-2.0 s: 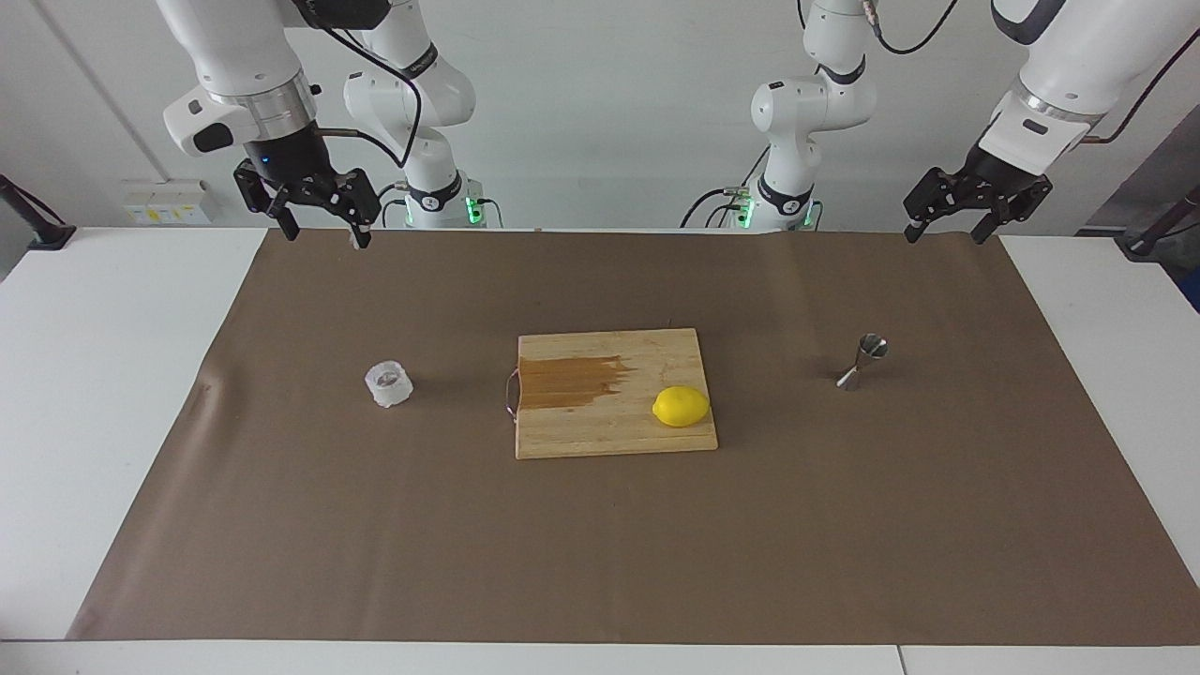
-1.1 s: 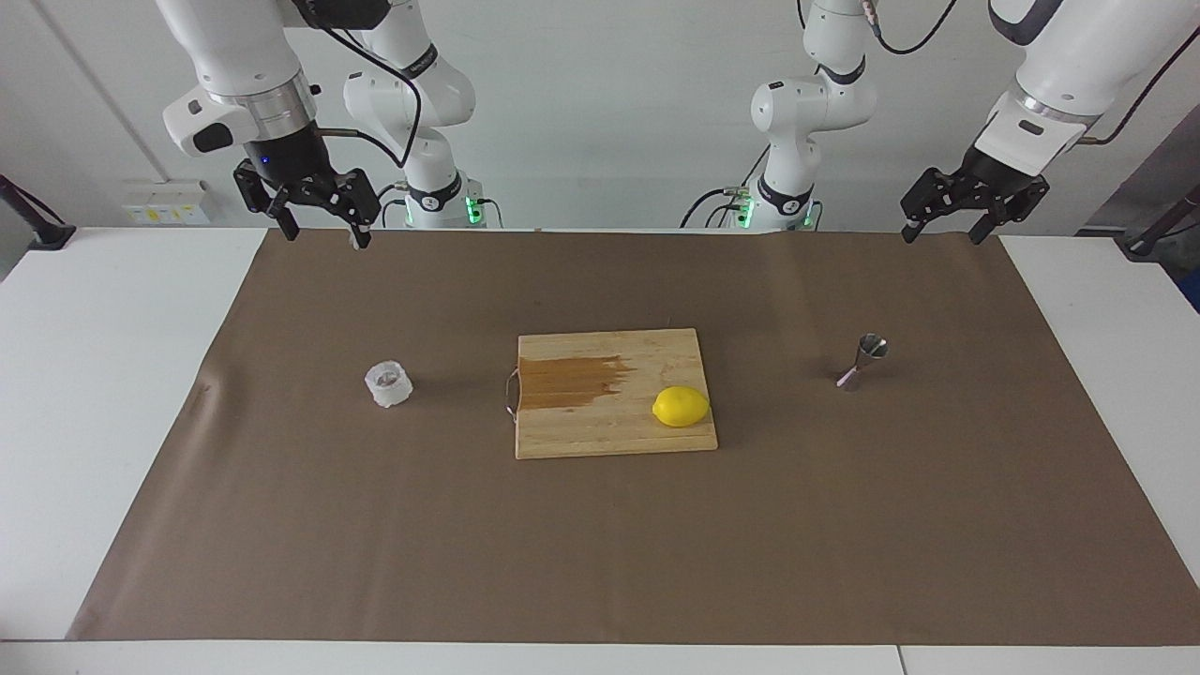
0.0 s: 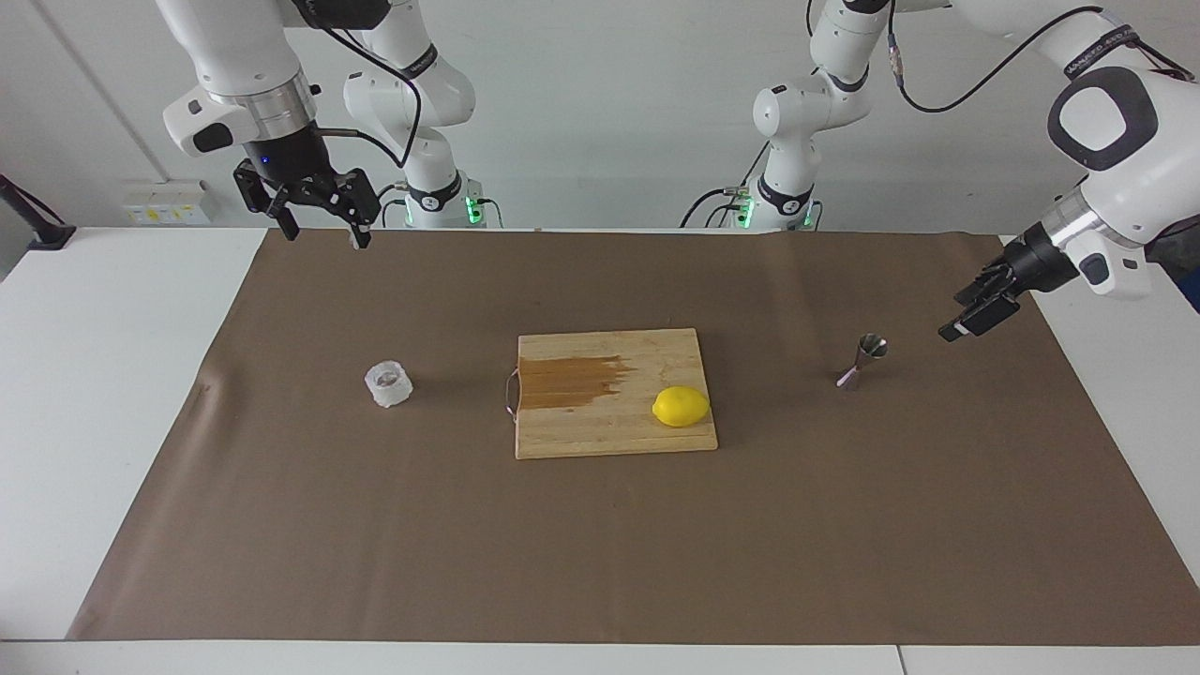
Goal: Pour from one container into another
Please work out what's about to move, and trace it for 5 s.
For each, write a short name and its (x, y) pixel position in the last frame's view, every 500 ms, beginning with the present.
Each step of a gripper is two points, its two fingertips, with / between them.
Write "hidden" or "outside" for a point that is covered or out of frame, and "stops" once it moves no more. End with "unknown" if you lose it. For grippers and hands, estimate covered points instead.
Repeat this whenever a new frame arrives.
metal jigger: (861, 362) (861, 362) (861, 362) (861, 362) (861, 362) (861, 362) (861, 362) (861, 362) (861, 363) (861, 361) (799, 358)
robot's left gripper: (949, 334)/(964, 302) (960, 347)/(940, 305) (948, 344)/(907, 303) (913, 346)/(870, 310) (899, 359)/(855, 326) (900, 363)/(855, 331) (899, 364)/(854, 332) (892, 363)/(859, 340) (888, 362)/(863, 345) (889, 357)/(864, 336) (781, 352)/(760, 329)

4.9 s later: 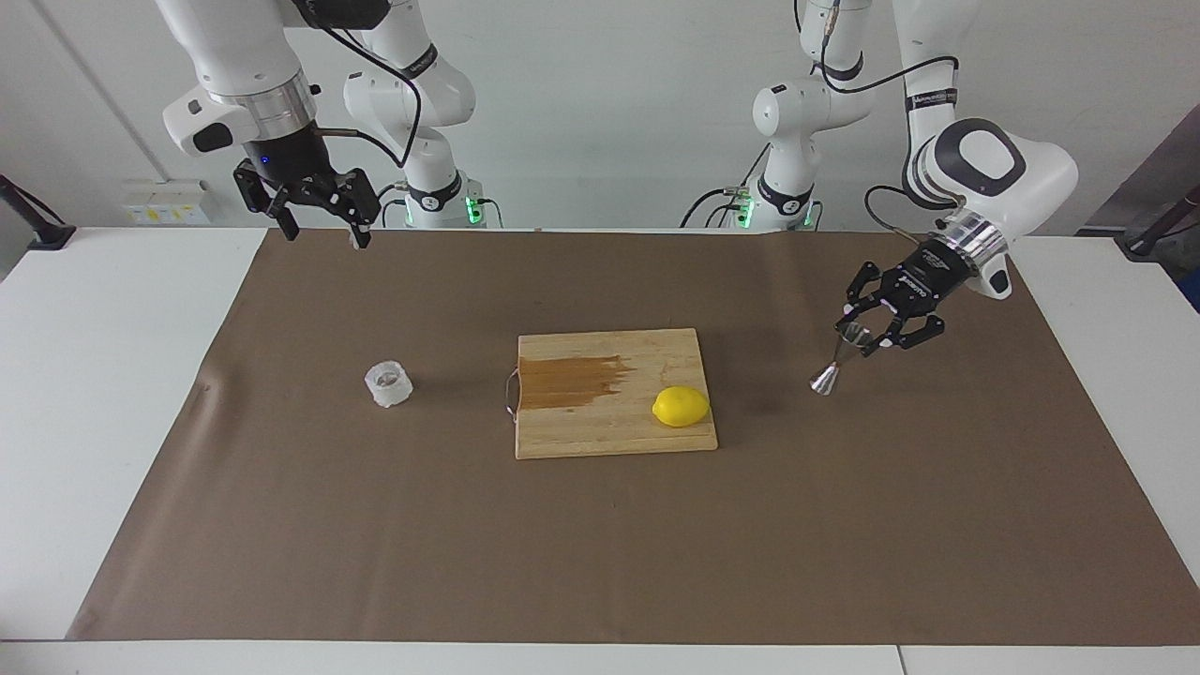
metal jigger: (840, 358) (698, 356) (619, 351) (571, 349) (547, 363) stops
robot's left gripper: (809, 350)/(787, 327) (716, 354)/(693, 332) (622, 346)/(599, 326) (569, 361)/(549, 341) (554, 369)/(536, 349) (553, 368)/(535, 349) (560, 371)/(534, 344) (567, 361)/(532, 326) (596, 371)/(561, 341) (646, 381)/(606, 356) (698, 401)/(660, 380)
robot's right gripper: (296, 235)/(363, 242) (296, 235)/(363, 242) (296, 235)/(363, 242) (296, 235)/(363, 242) (296, 235)/(363, 242) (290, 233)/(356, 241) (293, 235)/(360, 241) (295, 252)/(365, 246) (313, 283)/(373, 253) (334, 320)/(364, 277) (356, 376)/(365, 331)

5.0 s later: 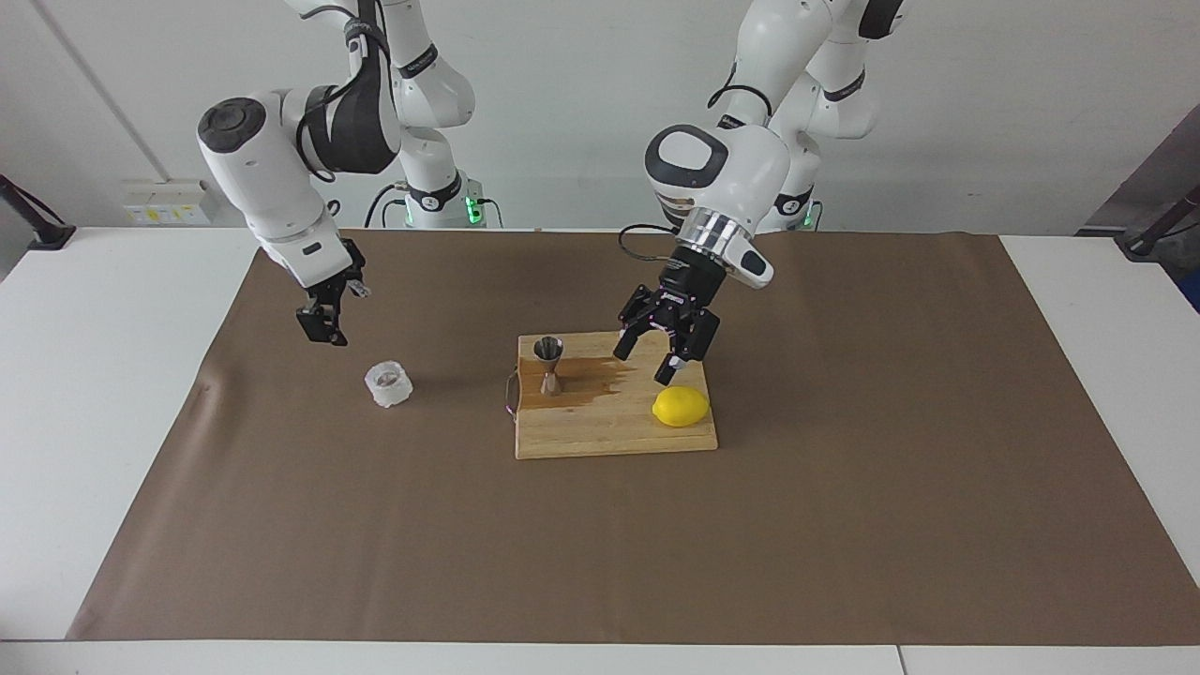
small clear glass: (388, 383) (388, 383) (388, 383) (388, 378) (391, 369) (401, 363) (459, 354) (497, 349) (516, 352) stops
robot's left gripper: (698, 401)/(660, 380) (712, 413)/(710, 397) (747, 400)/(780, 379) (823, 357)/(872, 342) (876, 326)/(930, 314) (926, 313)/(984, 307) (918, 303)/(977, 299) (913, 294)/(973, 291) (906, 248)/(970, 247) (890, 246)/(954, 246) (890, 246)/(955, 246)
robot's right gripper: (356, 376)/(365, 331) (376, 395)/(381, 352) (389, 402)/(395, 361) (388, 400)/(392, 372) (391, 392)/(395, 371) (424, 379)/(430, 356) (459, 373)/(467, 351) (488, 369)/(495, 347) (504, 373)/(507, 352) (504, 375)/(503, 356) (502, 377)/(498, 358)

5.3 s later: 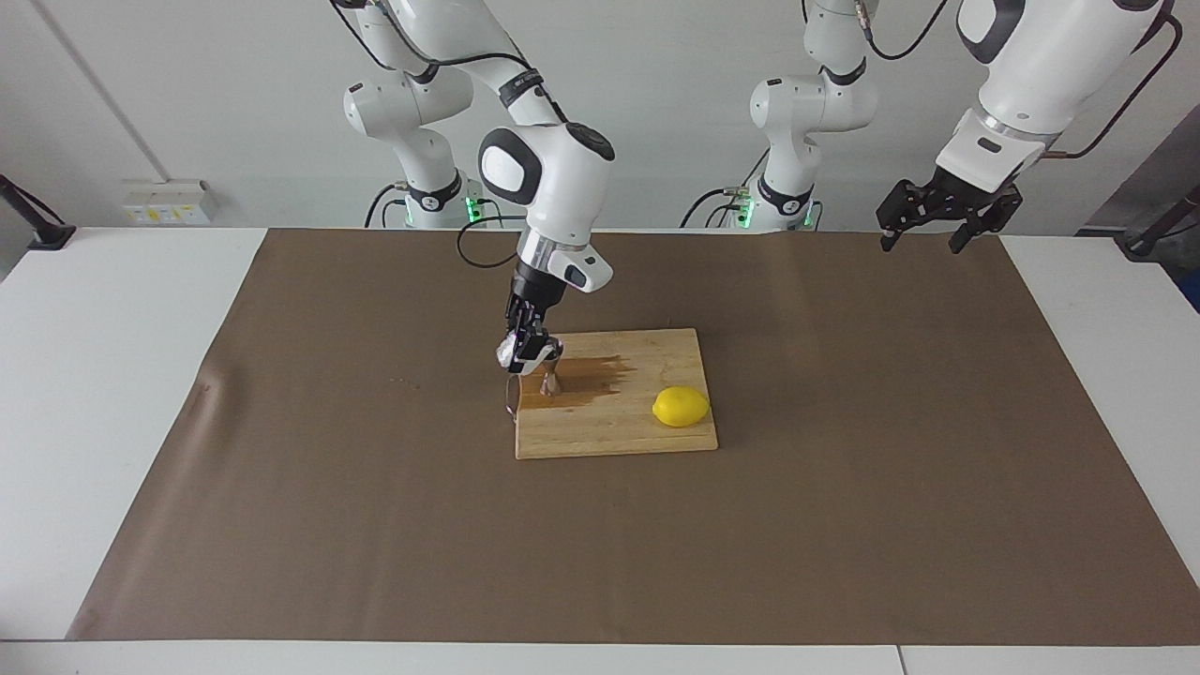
small clear glass: (523, 351) (516, 344) (511, 341) (511, 339) (514, 339) (516, 337) (518, 337) (516, 335) (490, 336) (432, 351) (384, 362)
robot's right gripper: (513, 371)/(508, 353) (507, 363)/(502, 345) (499, 360)/(494, 342) (503, 358)/(497, 340) (505, 356)/(500, 339) (508, 355)/(503, 338) (507, 354)/(505, 336) (506, 351)/(507, 332) (485, 355)/(489, 333) (421, 370)/(425, 345) (383, 384)/(385, 361)

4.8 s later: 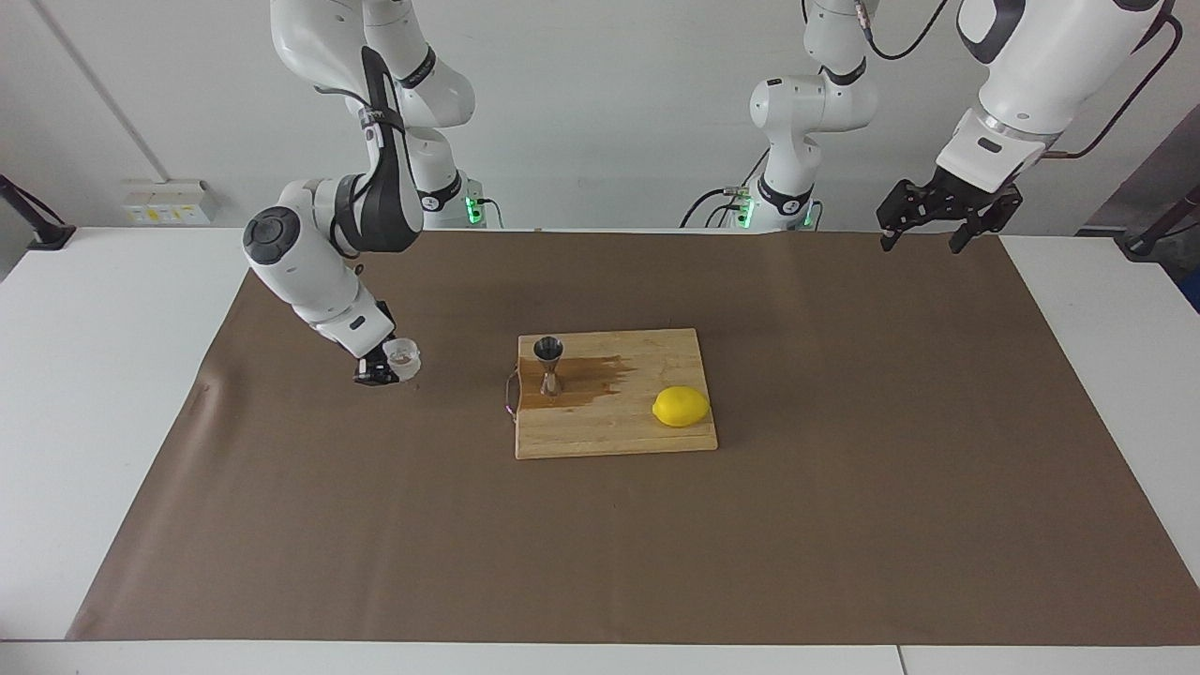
small clear glass: (397, 360) (366, 366) stops
robot's right gripper: (395, 379)/(398, 355) (363, 386)/(366, 363) (362, 394)/(363, 371) (363, 398)/(364, 361) (350, 387)/(361, 341) (298, 360)/(336, 314) (278, 331)/(346, 297) (275, 294)/(354, 286) (282, 248)/(352, 252) (280, 238)/(347, 245) (276, 227)/(342, 235)

